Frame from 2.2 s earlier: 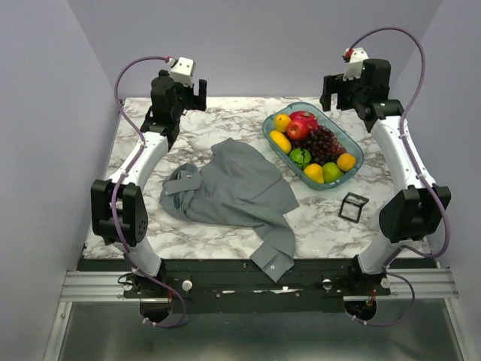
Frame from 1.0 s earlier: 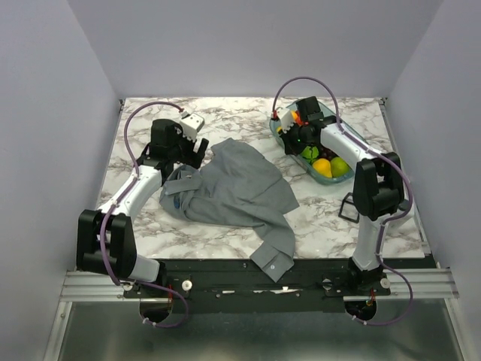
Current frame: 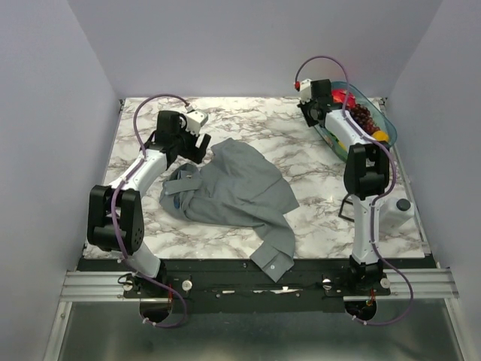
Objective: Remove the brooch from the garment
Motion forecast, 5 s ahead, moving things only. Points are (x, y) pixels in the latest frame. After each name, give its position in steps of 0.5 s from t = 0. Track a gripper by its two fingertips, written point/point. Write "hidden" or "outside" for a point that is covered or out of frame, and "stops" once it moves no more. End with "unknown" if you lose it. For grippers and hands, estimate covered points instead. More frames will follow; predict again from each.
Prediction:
grey button-up shirt: (235, 197) (235, 197) (235, 197) (235, 197) (240, 199) (236, 177) (231, 159) (230, 167) stops
robot's left gripper: (186, 143)/(204, 153) (170, 153)/(189, 157) (167, 164)/(185, 168) (179, 182)/(192, 196) (195, 190)/(205, 201) (186, 165)/(186, 165) (168, 141)/(173, 142) (166, 156)/(183, 160) (182, 167)/(196, 174) (197, 156)/(201, 171) (197, 173)/(197, 180)
robot's right gripper: (311, 120)/(311, 120) (279, 147)/(285, 137) (269, 164)/(272, 154) (279, 200)/(280, 187) (273, 221)/(270, 208) (275, 191)/(275, 191) (284, 143)/(284, 143) (291, 171)/(291, 171) (287, 170)/(287, 170) stops

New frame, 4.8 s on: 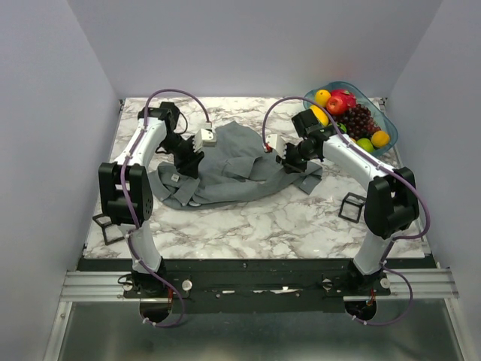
grey button-up shirt: (230, 168) (230, 168) (230, 168) (223, 150) (214, 143) (208, 150) (216, 159) stops
robot's left gripper: (198, 169)/(199, 178) (197, 175)/(198, 185) (195, 182)/(195, 182) (159, 124)/(159, 124) (146, 111)/(146, 111) (132, 132)/(134, 133) (188, 139)/(201, 152) (214, 171)/(221, 184) (214, 169)/(222, 179) (218, 173)/(218, 173) (211, 162)/(211, 162)
robot's right gripper: (286, 172)/(286, 171) (286, 172)/(286, 172) (287, 173)/(287, 172) (287, 120)/(287, 120) (285, 88)/(285, 88) (253, 105)/(253, 105) (253, 110)/(253, 110) (254, 119)/(254, 119) (255, 118)/(255, 118) (256, 125)/(262, 112) (287, 166)/(291, 156)

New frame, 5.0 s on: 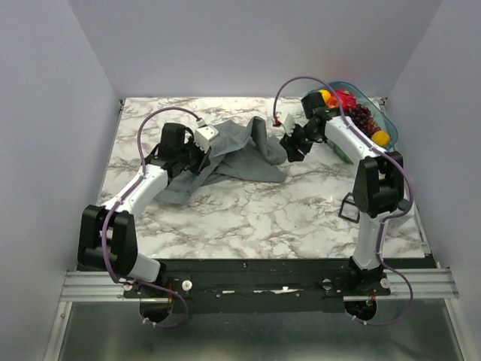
grey button-up shirt: (218, 159) (218, 159) (218, 159) (216, 152) (220, 137) (243, 109) (249, 116) (253, 158) (241, 170) (242, 111) (248, 88)
small gold brooch: hidden hidden hidden hidden (195, 174) hidden hidden hidden hidden hidden (189, 124)
robot's left gripper: (211, 163)/(211, 163) (208, 159)/(208, 159) (208, 160)/(208, 160) (204, 155)/(204, 155) (168, 99)/(168, 99) (158, 74)/(158, 74) (131, 55)/(131, 55) (137, 94)/(137, 94) (167, 110)/(167, 110) (151, 51)/(151, 51) (100, 27)/(100, 27)
robot's right gripper: (288, 161)/(293, 151) (281, 174)/(284, 165) (280, 177)/(283, 171) (283, 176)/(283, 176) (313, 105)/(313, 105) (338, 54)/(338, 54) (395, 39)/(395, 39) (374, 119)/(374, 119) (321, 125)/(321, 125) (338, 54)/(338, 54) (422, 47)/(422, 47)

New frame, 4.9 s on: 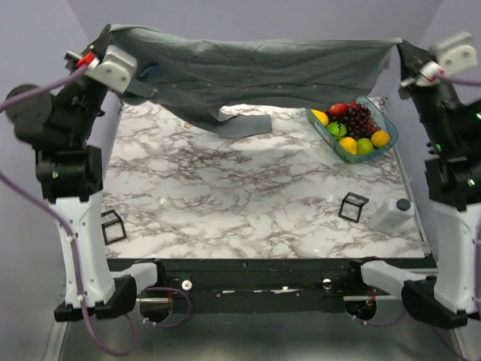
grey button-up shirt: (248, 76) (248, 136) (244, 179) (240, 192) stops
robot's left gripper: (110, 25)/(110, 25) (100, 36)/(100, 36) (162, 104)/(162, 104) (175, 137)/(175, 137) (174, 118)/(185, 125) (197, 142)/(201, 143) (223, 136)/(228, 140) (184, 95)/(197, 98) (185, 111)/(195, 116) (181, 117)/(191, 123) (184, 119)/(193, 128)
robot's right gripper: (403, 39)/(403, 39) (428, 57)/(428, 57) (333, 106)/(333, 106) (317, 134)/(317, 134) (305, 136)/(312, 128) (295, 135)/(301, 128) (296, 138)/(302, 130) (295, 140)/(301, 133) stops

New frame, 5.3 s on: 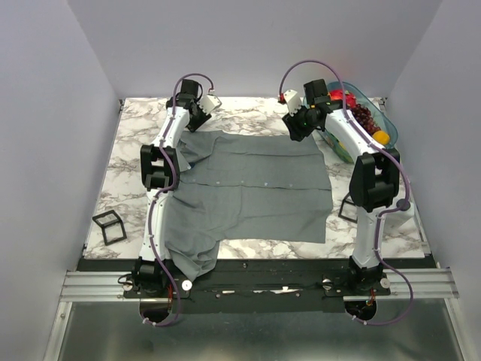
small gold brooch: hidden hidden (189, 124) (189, 124) hidden hidden (156, 164) stops
robot's left gripper: (187, 123)/(193, 131) (186, 129)/(190, 134) (183, 110)/(187, 113) (187, 115)/(191, 119) (186, 123)/(188, 127) (169, 144)/(172, 146) (150, 157)/(157, 160) (151, 156)/(161, 158) (153, 162)/(162, 164) (154, 162)/(161, 164) (155, 163)/(156, 163)

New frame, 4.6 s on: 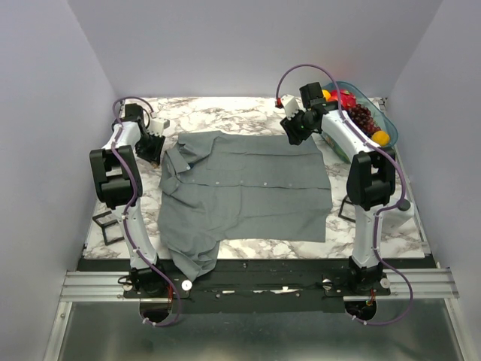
small gold brooch: (156, 164) (158, 162) (166, 151) (209, 122) (248, 107) (250, 105) (250, 106) (250, 107) (252, 107) (256, 106) (254, 98)
robot's left gripper: (154, 163)/(160, 164) (155, 162)/(156, 163) (161, 145)/(161, 145) (205, 116)/(205, 116) (243, 98)/(243, 98) (246, 101)/(246, 101) (246, 101)/(246, 101) (246, 103)/(246, 103) (247, 103)/(247, 103) (217, 76)/(224, 84) (245, 78)/(251, 86)
robot's right gripper: (290, 143)/(296, 137) (290, 143)/(296, 137) (286, 137)/(292, 131) (266, 100)/(270, 94) (263, 100)/(265, 95) (262, 107)/(262, 103) (261, 107)/(260, 102) (255, 107)/(254, 104) (253, 105)/(253, 105) (261, 102)/(261, 102) (258, 100)/(258, 100)

